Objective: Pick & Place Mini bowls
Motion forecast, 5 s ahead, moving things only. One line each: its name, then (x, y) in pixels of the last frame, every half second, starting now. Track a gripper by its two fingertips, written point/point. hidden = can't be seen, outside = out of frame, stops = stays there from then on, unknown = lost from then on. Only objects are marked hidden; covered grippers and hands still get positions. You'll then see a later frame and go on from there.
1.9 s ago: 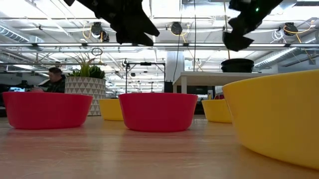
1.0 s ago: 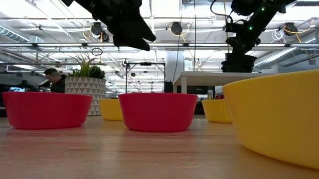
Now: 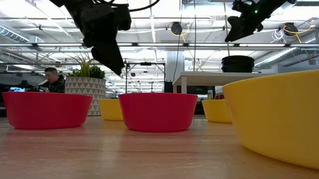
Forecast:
yellow mini bowl: (120, 110) (118, 110) (115, 109) (123, 93) (162, 47) (183, 51) (184, 59) (184, 66) (183, 71) stops
robot's left gripper: (122, 74)/(123, 67) (118, 99)/(116, 97) (114, 112)/(112, 113) (121, 94)/(121, 94) (168, 38)/(168, 38) (191, 51)/(191, 51) (191, 61)/(191, 61) (191, 62)/(192, 61) (191, 61)/(192, 61) (180, 50)/(180, 50) (176, 70)/(177, 70)
robot's right gripper: (226, 40)/(230, 39) (218, 33)/(221, 35) (218, 35)/(221, 36) (218, 35)/(221, 36) (218, 35)/(221, 36) (217, 36)/(221, 37) (217, 36)/(221, 37) (217, 36)/(221, 37) (217, 36)/(221, 37) (219, 38)/(222, 39) (219, 38)/(222, 39)

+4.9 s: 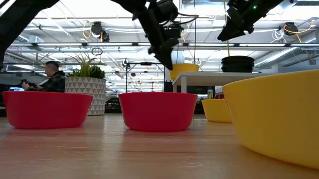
yellow mini bowl: (225, 111) (225, 111) (225, 111) (225, 111) (227, 111) (223, 97) (206, 63) (194, 50) (191, 62) (191, 67) (190, 69)
robot's left gripper: (171, 69)/(172, 69) (172, 73)/(173, 73) (153, 46)/(153, 45) (142, 24)/(142, 23) (131, 19)/(130, 17) (127, 16)/(127, 15) (130, 17)/(129, 16) outside outside outside outside
robot's right gripper: (219, 38)/(222, 39) (220, 41)/(223, 43) (229, 52)/(226, 58) (257, 79)/(245, 82) (254, 112)/(242, 109) (237, 87)/(237, 86) (201, 21)/(201, 21) (189, 50)/(189, 50) (187, 59)/(187, 59) (186, 59)/(186, 59) (191, 47)/(193, 47)

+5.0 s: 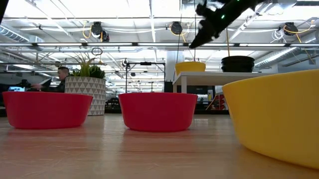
yellow mini bowl: hidden hidden hidden hidden hidden hidden hidden hidden (283, 43) (212, 39) (196, 52)
robot's left gripper: outside outside outside outside outside outside outside outside outside (115, 8)/(114, 6) outside
robot's right gripper: (191, 47)/(193, 47) (228, 47)/(227, 50) (292, 39)/(286, 50) outside outside outside outside/(312, 105) outside (247, 55)/(247, 55) (200, 36)/(200, 36) (199, 51)/(199, 51)

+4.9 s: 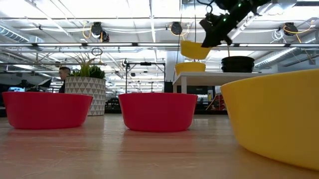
yellow mini bowl: (196, 50) (194, 60) (192, 66) stops
yellow mini bowl: (298, 119) (298, 119) (298, 119) (298, 119) (298, 119) (298, 119) (295, 103) hidden hidden hidden (200, 36)
robot's right gripper: (201, 49)/(201, 49) (198, 59)/(198, 59) (196, 47)/(199, 48) (208, 24)/(207, 30) (275, 3)/(257, 18) outside outside outside outside outside (194, 25)/(194, 25)

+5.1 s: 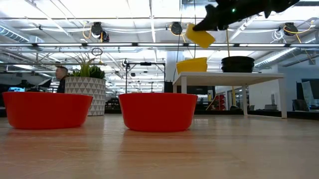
yellow mini bowl: (200, 36) (199, 47) (197, 50) (194, 60) (193, 64) stops
red mini bowl: (47, 110) (47, 110) (47, 110) (47, 110) (47, 110) (47, 110) (47, 110) (47, 110) (49, 108) (106, 62) (127, 45)
robot's left gripper: outside outside outside outside outside (99, 27)/(99, 25) (69, 77)/(71, 69) (52, 99)/(53, 86) (47, 112)/(44, 109) (100, 55)/(100, 55) (129, 16)/(129, 16)
robot's right gripper: (195, 28)/(195, 28) (193, 42)/(193, 42) (191, 44)/(191, 44) (189, 51)/(190, 51) (190, 32)/(193, 34) (191, 8)/(191, 13) (195, 16)/(193, 20) (197, 13)/(195, 18) (197, 14)/(195, 19) (210, 16)/(204, 22) (202, 7)/(193, 11)

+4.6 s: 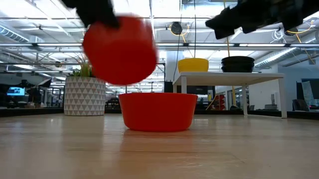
red mini bowl: (120, 50) (129, 44) (138, 37) (148, 33) (163, 38) (201, 40) (222, 61) (223, 63) stops
robot's left gripper: (116, 31)/(115, 30) (133, 13)/(132, 12) outside outside outside outside outside outside (146, 0)/outside (133, 45)/(114, 28) (136, 98)/(121, 101)
robot's right gripper: (216, 17)/(208, 22) (193, 5)/(184, 9) (178, 3)/(166, 10) (182, 3)/(180, 4) (190, 10)/(190, 10) (208, 29)/(208, 29) (218, 54)/(218, 54) (217, 60)/(217, 60) (217, 56)/(218, 56) (218, 30)/(217, 32) (217, 18)/(215, 22)

